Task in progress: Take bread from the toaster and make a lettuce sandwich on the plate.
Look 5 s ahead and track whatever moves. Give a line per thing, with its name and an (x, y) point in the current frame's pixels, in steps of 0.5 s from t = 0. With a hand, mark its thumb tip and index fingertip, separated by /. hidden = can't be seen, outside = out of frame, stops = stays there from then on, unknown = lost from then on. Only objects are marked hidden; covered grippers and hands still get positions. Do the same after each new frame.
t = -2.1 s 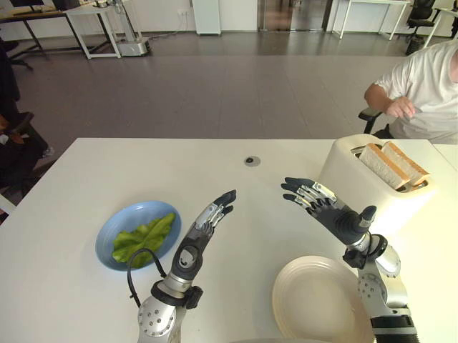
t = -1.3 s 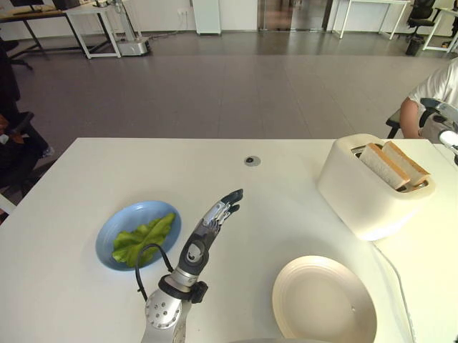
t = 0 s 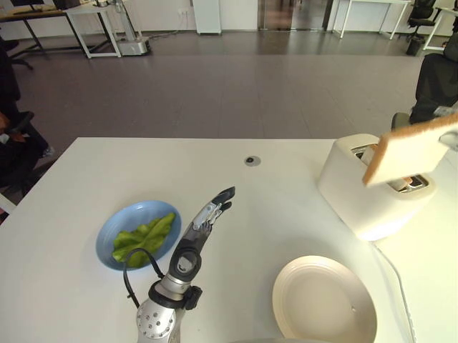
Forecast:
bread slice: (411, 151) (363, 241) (324, 313) stops
green lettuce leaf: (142, 240) (142, 240) (142, 240) (144, 237) (145, 236) (183, 234) (247, 231) (312, 267) (334, 286) (336, 293) (333, 297)
beige plate: (324, 306) (328, 311) (331, 314) stops
left robot hand: (185, 261)/(234, 187) (183, 251)/(201, 189) (173, 245)/(165, 197) (127, 262)/(112, 229) (132, 261)/(126, 227) (173, 250)/(175, 213) (239, 233)/(246, 193) (307, 269)/(322, 232) (324, 287)/(343, 257) (325, 293)/(345, 262) (321, 297)/(342, 266)
right robot hand: (440, 139)/(435, 114) (381, 221)/(359, 194) (336, 282)/(297, 255) (344, 255)/(294, 242) (343, 256)/(293, 243) (346, 242)/(295, 229) (350, 218)/(299, 207) (357, 200)/(305, 188) (356, 200)/(304, 189) (355, 201)/(302, 190) (353, 202)/(300, 191)

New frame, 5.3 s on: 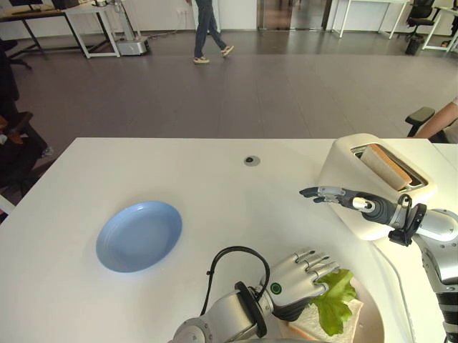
bread slice: (384, 172) (384, 172) (384, 172) (383, 171) (401, 143) (369, 228) (341, 298) (337, 299) (333, 300) (331, 300) (328, 300)
green lettuce leaf: (331, 299) (321, 306) (321, 306) (321, 306) (321, 306) (321, 306) (321, 306) (322, 308) (322, 309) (322, 310) (319, 308)
left robot hand: (319, 299)/(340, 269) (304, 334)/(323, 282) (270, 291)/(270, 210) (249, 278)/(246, 192) (251, 283)/(246, 194) (273, 314)/(284, 230) (291, 336)/(315, 262) (296, 337)/(323, 277) (301, 338)/(331, 293) (301, 340)/(332, 306) (294, 341)/(322, 305)
right robot hand: (352, 202)/(299, 192) (354, 198)/(301, 188) (381, 185)/(379, 155) (388, 179)/(392, 148) (428, 140)/(436, 121) (389, 212)/(374, 193) (351, 274)/(320, 253) (348, 277)/(320, 256) (344, 280)/(320, 259) (345, 270)/(319, 255) (362, 242)/(326, 234)

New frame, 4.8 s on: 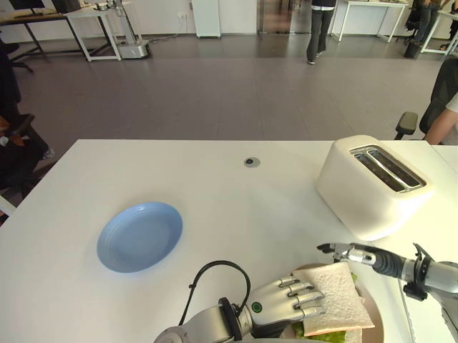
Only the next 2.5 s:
bread slice: (326, 315) (321, 308) (318, 302) (308, 286) (267, 222) (266, 208)
bread slice: (332, 299) (324, 294) (318, 285) (308, 270) (266, 208) (262, 194)
green lettuce leaf: (323, 310) (314, 303) (308, 297) (298, 282) (259, 217) (258, 201)
beige plate: (331, 314) (323, 306) (318, 299) (308, 284) (266, 221) (263, 207)
left robot hand: (297, 342)/(326, 311) (291, 337)/(316, 284) (284, 333)/(299, 270) (265, 323)/(257, 310) (247, 258)/(249, 246) (268, 277)/(268, 238)
right robot hand: (348, 254)/(317, 247) (383, 264)/(348, 249) (403, 303)/(375, 282) (357, 325)/(355, 315) (301, 257)/(291, 245) (333, 244)/(281, 224)

